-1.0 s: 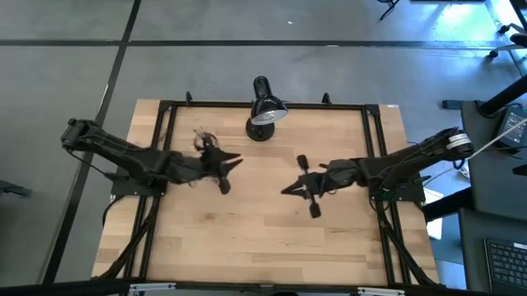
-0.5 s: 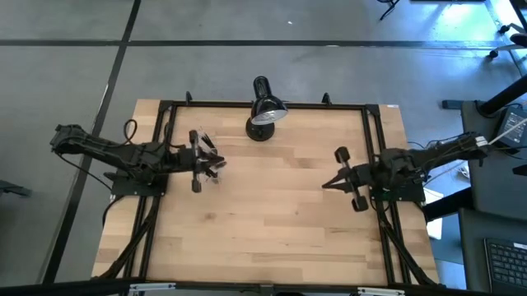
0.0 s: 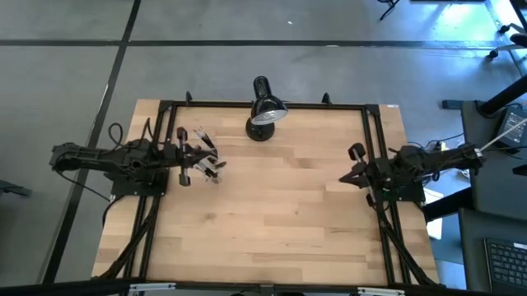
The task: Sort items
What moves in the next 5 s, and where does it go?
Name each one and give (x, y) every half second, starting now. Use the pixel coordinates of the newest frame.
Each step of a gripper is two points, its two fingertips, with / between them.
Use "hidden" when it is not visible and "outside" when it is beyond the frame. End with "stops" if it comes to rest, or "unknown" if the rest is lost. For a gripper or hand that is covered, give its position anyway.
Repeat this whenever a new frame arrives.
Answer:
robot's left gripper: (211, 152)/(211, 152) (205, 154)/(205, 154) (206, 156)/(206, 157) (204, 163)/(204, 163) (205, 167)/(205, 167) stops
robot's right gripper: (337, 183)/(336, 182) (336, 180)/(336, 180) (330, 171)/(330, 171) (329, 176)/(329, 176) (328, 176)/(328, 176) (329, 174)/(329, 174) (333, 174)/(333, 173) (335, 175)/(335, 174) (332, 173)/(331, 173) (327, 173)/(327, 173) (327, 174)/(327, 174)

